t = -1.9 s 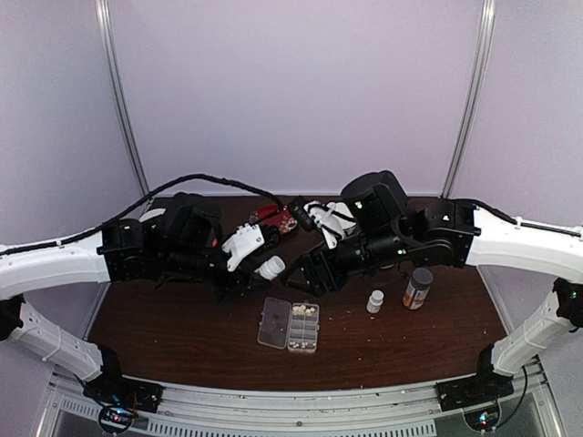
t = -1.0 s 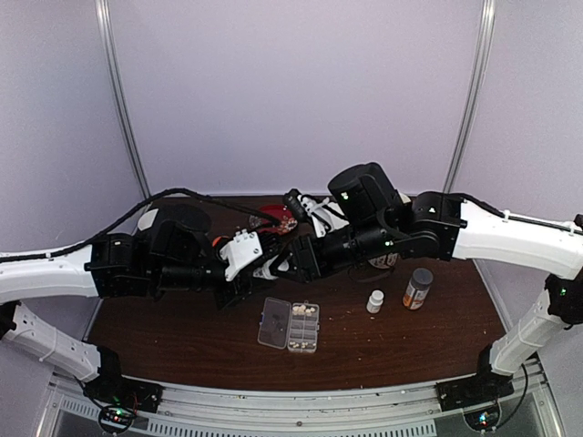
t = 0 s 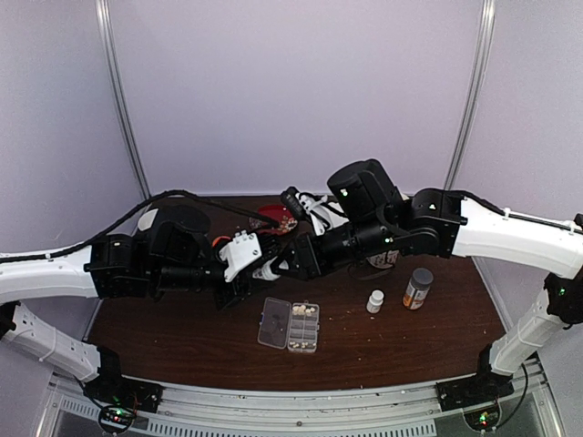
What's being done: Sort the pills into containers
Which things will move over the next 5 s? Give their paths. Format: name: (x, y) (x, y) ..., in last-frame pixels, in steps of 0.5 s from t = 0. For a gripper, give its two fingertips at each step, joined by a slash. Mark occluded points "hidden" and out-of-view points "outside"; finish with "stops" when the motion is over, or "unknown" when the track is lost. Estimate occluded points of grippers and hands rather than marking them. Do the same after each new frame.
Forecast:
robot's left gripper: (267, 268)/(272, 284) (261, 261)/(274, 297) (244, 257)/(261, 299) (258, 260)/(268, 298) (257, 256)/(266, 290) (258, 262)/(263, 280) (261, 267)/(265, 286) (266, 275)/(268, 293) (258, 265)/(261, 284) (257, 266)/(261, 285) (260, 270)/(264, 289)
robot's right gripper: (275, 266)/(285, 263) (277, 264)/(287, 262) (290, 256)/(296, 254) (284, 259)/(289, 257) (281, 264)/(286, 262) (278, 267)/(282, 263) (283, 279)/(281, 263) (291, 281)/(282, 269) (326, 311)/(310, 245) (311, 245)/(323, 220) (287, 268)/(300, 261)

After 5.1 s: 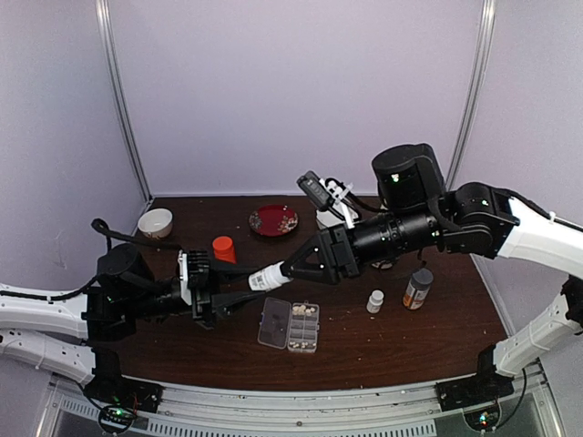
white pill bottle: (270, 277) (268, 279) (270, 281) (271, 292) (271, 305) (267, 315) (273, 324) (279, 329) (281, 332) stops
white bottle cap: (285, 271) (284, 272) (285, 276) (305, 287) (321, 302) (322, 335) hidden (344, 352) stops
robot's left gripper: (261, 271)/(264, 290) (259, 272)/(262, 290) (260, 275)/(263, 294) (262, 279)/(265, 297) (263, 302)/(267, 316) (259, 312)/(263, 324) (266, 321)/(268, 334) (273, 325)/(275, 337) stops
robot's right gripper: (282, 271)/(296, 264) (276, 278)/(284, 274) (281, 288)/(282, 272) (309, 287)/(304, 268) (318, 314)/(319, 298) (329, 347)/(334, 338) (340, 355)/(349, 345) (336, 334)/(352, 320) (330, 299)/(332, 298) (297, 322)/(297, 322) (286, 329)/(286, 329)

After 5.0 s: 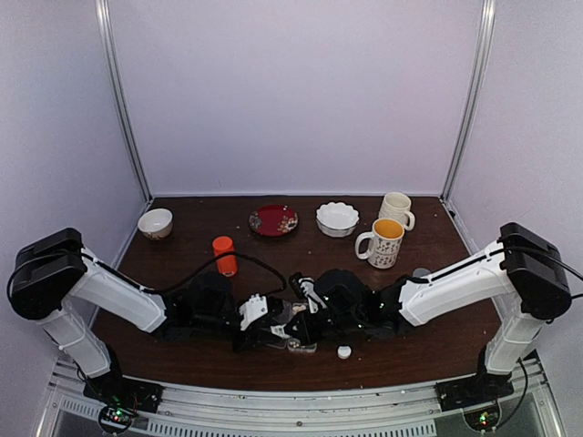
robot's right gripper: (286, 329)/(286, 329) (284, 326)/(284, 326) (288, 327)/(288, 327) (292, 318)/(292, 318) (296, 319)/(296, 319) (296, 314)/(296, 314) (294, 321)/(294, 321) (288, 323)/(288, 323) (288, 312)/(288, 312) (292, 325)/(292, 325) (291, 314)/(291, 314)

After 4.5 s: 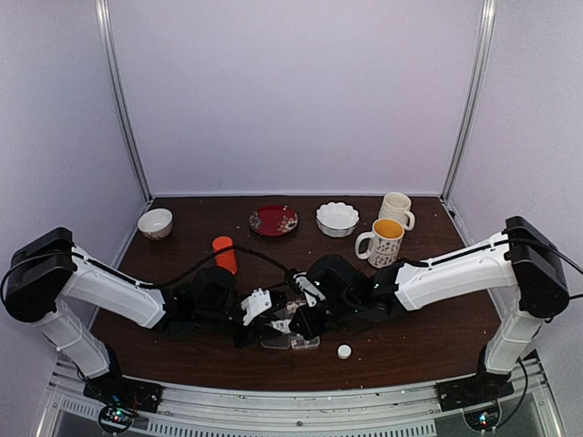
white pill bottle: (284, 326) (286, 327) (289, 327) (293, 326) (294, 328) (295, 328) (295, 328) (294, 329) (295, 324) (287, 316) (267, 295)
robot's left gripper: (278, 322)/(280, 333) (279, 322)/(281, 334) (282, 324)/(284, 336) (287, 322)/(289, 333) (288, 323)/(290, 335) (288, 324)/(290, 335) (289, 323)/(291, 335) (288, 325)/(290, 336) (290, 321)/(292, 333) (285, 314)/(288, 326) (266, 296)/(270, 309)
robot's right gripper: (292, 326)/(292, 326) (291, 314)/(291, 314) (296, 318)/(296, 318) (301, 312)/(301, 312) (305, 324)/(305, 324) (301, 325)/(301, 325) (301, 313)/(301, 313) (300, 326)/(300, 326) (312, 313)/(316, 312) (347, 347)/(361, 338) (340, 355)/(355, 344)

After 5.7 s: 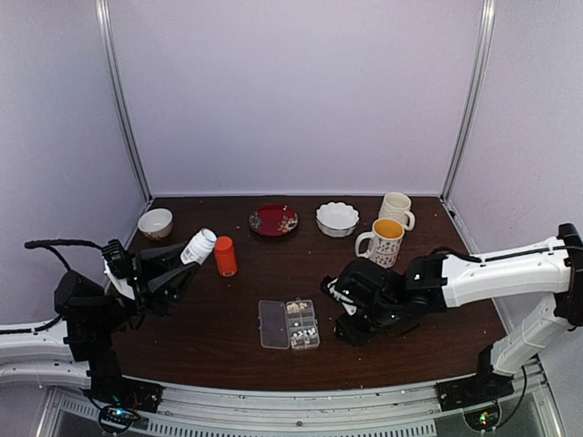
white pill bottle: (199, 248) (216, 261) (230, 269) (240, 274) (243, 275) (242, 279) (241, 287) (244, 297) (243, 295) (250, 300) (249, 292)
white bottle cap: hidden (302, 282) (272, 271) (255, 265) (257, 265) (256, 269) (255, 278) (259, 291) (258, 289) (265, 295) (262, 286)
robot's left gripper: (191, 246)/(197, 262) (219, 266)/(221, 283) (225, 269)/(225, 286) (235, 272)/(234, 290) (235, 271)/(233, 288) (235, 273)/(232, 290) (235, 280)/(229, 297) (240, 292)/(232, 309) (238, 287)/(231, 305) (249, 297)/(242, 312) (241, 286)/(236, 303)
robot's right gripper: (338, 335)/(347, 328) (285, 232)/(291, 223) (254, 264)/(256, 252) (252, 278)/(253, 264) (259, 272)/(262, 258) (255, 279)/(256, 263) (256, 289)/(248, 270) (263, 304)/(253, 285) (260, 301)/(252, 282) (271, 306)/(261, 289) (260, 297)/(254, 278)

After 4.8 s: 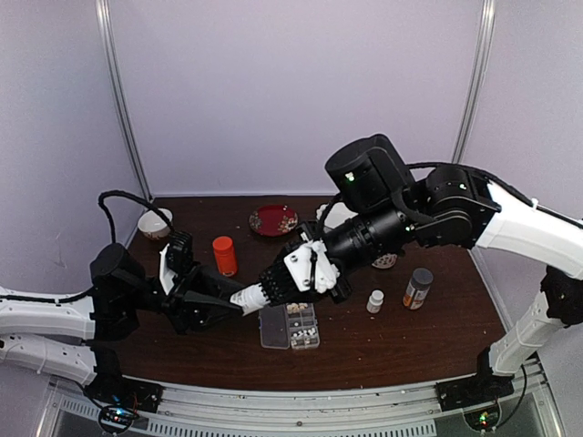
white pill bottle: (252, 298) (242, 281) (243, 282) (226, 251) (222, 250) (238, 261) (257, 280) (259, 284) stops
white bottle cap: (267, 292) (253, 274) (254, 277) (233, 245) (228, 243) (245, 255) (269, 274) (272, 279) stops
robot's left gripper: (248, 292)/(241, 308) (237, 276)/(239, 294) (242, 278)/(244, 296) (218, 242)/(224, 262) (217, 243)/(221, 263) (237, 257)/(238, 276) (254, 274)/(253, 293) (256, 279)/(254, 297) (258, 282)/(255, 301) (258, 282)/(255, 301) (254, 280)/(252, 298)
robot's right gripper: (269, 302)/(260, 284) (248, 285)/(253, 275) (251, 287)/(262, 285) (277, 273)/(307, 262) (346, 235)/(372, 210) (302, 284)/(300, 223) (285, 307)/(275, 261) (282, 303)/(274, 264) (272, 297)/(266, 270) (269, 296)/(265, 275) (266, 293)/(264, 274)

